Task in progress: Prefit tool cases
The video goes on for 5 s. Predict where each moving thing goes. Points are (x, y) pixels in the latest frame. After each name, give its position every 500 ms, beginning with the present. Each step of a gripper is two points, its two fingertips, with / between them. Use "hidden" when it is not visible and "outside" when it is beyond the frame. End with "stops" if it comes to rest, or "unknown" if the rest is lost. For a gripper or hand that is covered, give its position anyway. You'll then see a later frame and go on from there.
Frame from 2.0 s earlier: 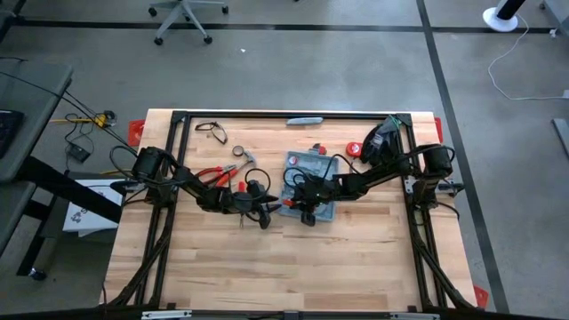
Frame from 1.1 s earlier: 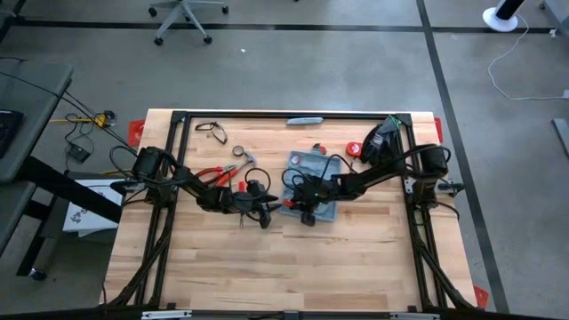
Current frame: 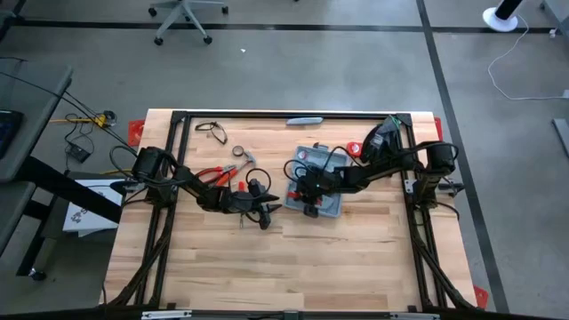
robot's left gripper: (280, 199)/(282, 205) (280, 199)/(282, 205) (293, 194)/(295, 201) stops

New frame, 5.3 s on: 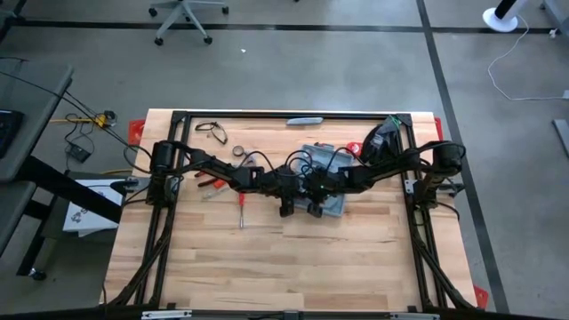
robot's right gripper: (304, 197)/(304, 197) (305, 200)/(305, 200) (304, 200)/(304, 200) (304, 200)/(304, 200) (303, 201)/(303, 201) (303, 202)/(303, 202) (304, 203)/(304, 203) (302, 197)/(302, 197) (313, 198)/(313, 198) (313, 203)/(313, 203) (313, 205)/(313, 205)

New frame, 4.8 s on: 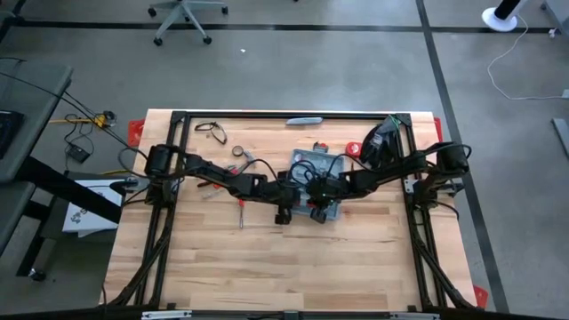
robot's left gripper: (300, 200)/(300, 200) (300, 201)/(300, 201) (305, 205)/(305, 205) (280, 186)/(280, 186) (275, 187)/(275, 187) (275, 187)/(275, 187) (275, 187)/(275, 187) (277, 184)/(277, 184) (279, 188)/(279, 188) (280, 190)/(280, 190) (279, 195)/(279, 195)
robot's right gripper: (313, 205)/(313, 205) (311, 203)/(311, 203) (299, 204)/(299, 204) (288, 215)/(288, 215) (283, 217)/(283, 217) (283, 217)/(283, 217) (285, 218)/(285, 218) (295, 210)/(295, 210) (326, 192)/(326, 192) (345, 192)/(345, 192) (333, 196)/(333, 196)

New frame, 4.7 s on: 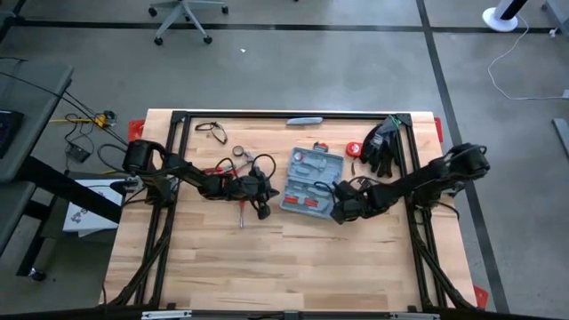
grey plastic tool case: (312, 182) (308, 182) (304, 182) stops
red-handled screwdriver: (242, 204) (242, 204) (242, 204) (242, 204) (238, 207) (236, 209) (236, 208) (234, 210) (232, 212) (232, 211) (239, 206)
robot's left gripper: (280, 193)/(280, 193) (278, 197)/(278, 197) (276, 200)/(276, 200) (255, 187)/(255, 187) (244, 201)/(244, 201) (240, 219)/(240, 219) (245, 215)/(245, 215) (253, 213)/(253, 213) (228, 207)/(229, 209) (222, 212)/(229, 222) (228, 213)/(230, 215)
robot's right gripper: (340, 196)/(340, 196) (331, 194)/(331, 194) (329, 190)/(329, 190) stops

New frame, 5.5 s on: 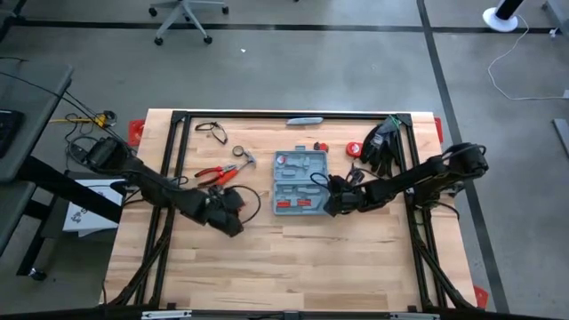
red-handled screwdriver: (246, 201) (287, 203) (304, 209) stops
robot's left gripper: (240, 205)/(241, 208) (279, 196)/(279, 200) (295, 210)/(294, 213) (294, 205)/(294, 214) (294, 203)/(294, 212) (290, 201)/(290, 208) (290, 209)/(290, 210) (291, 209)/(291, 209) (292, 209)/(292, 210) (288, 202)/(288, 202) (268, 187)/(268, 188)
robot's right gripper: (330, 185)/(330, 185) (333, 172)/(333, 172) (337, 163)/(337, 163) (335, 167)/(335, 167) (317, 190)/(317, 190) (311, 210)/(311, 210) (312, 211)/(312, 211) (315, 210)/(315, 210) (311, 209)/(311, 209) (310, 203)/(310, 203) (326, 189)/(326, 189)

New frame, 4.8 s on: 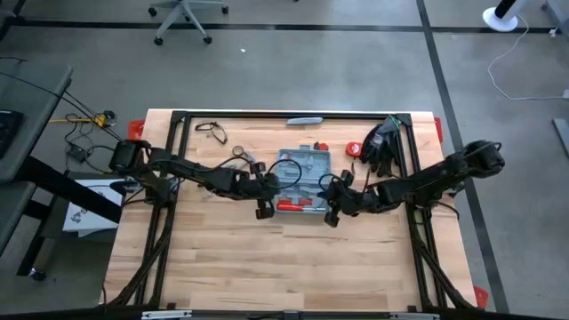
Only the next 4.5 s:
red-handled claw hammer: (236, 170) (236, 170) (236, 170) (235, 171) (234, 172) (234, 172) (234, 173) (246, 176) (269, 182) (294, 188)
robot's left gripper: (276, 190)/(276, 190) (255, 180)/(256, 183) (227, 182)/(230, 188) (230, 169)/(234, 175) (242, 157)/(246, 163) (243, 163)/(247, 167) (248, 165)/(248, 165) (257, 166)/(258, 167) (288, 178)/(288, 179) (316, 191)/(316, 192)
robot's right gripper: (318, 194)/(318, 194) (332, 184)/(332, 184) (333, 183)/(333, 183) (333, 182)/(333, 182) (333, 182)/(333, 182) (333, 181)/(333, 181) (333, 181)/(333, 181) (334, 178)/(334, 178) (333, 171)/(333, 171) (342, 153)/(342, 153)

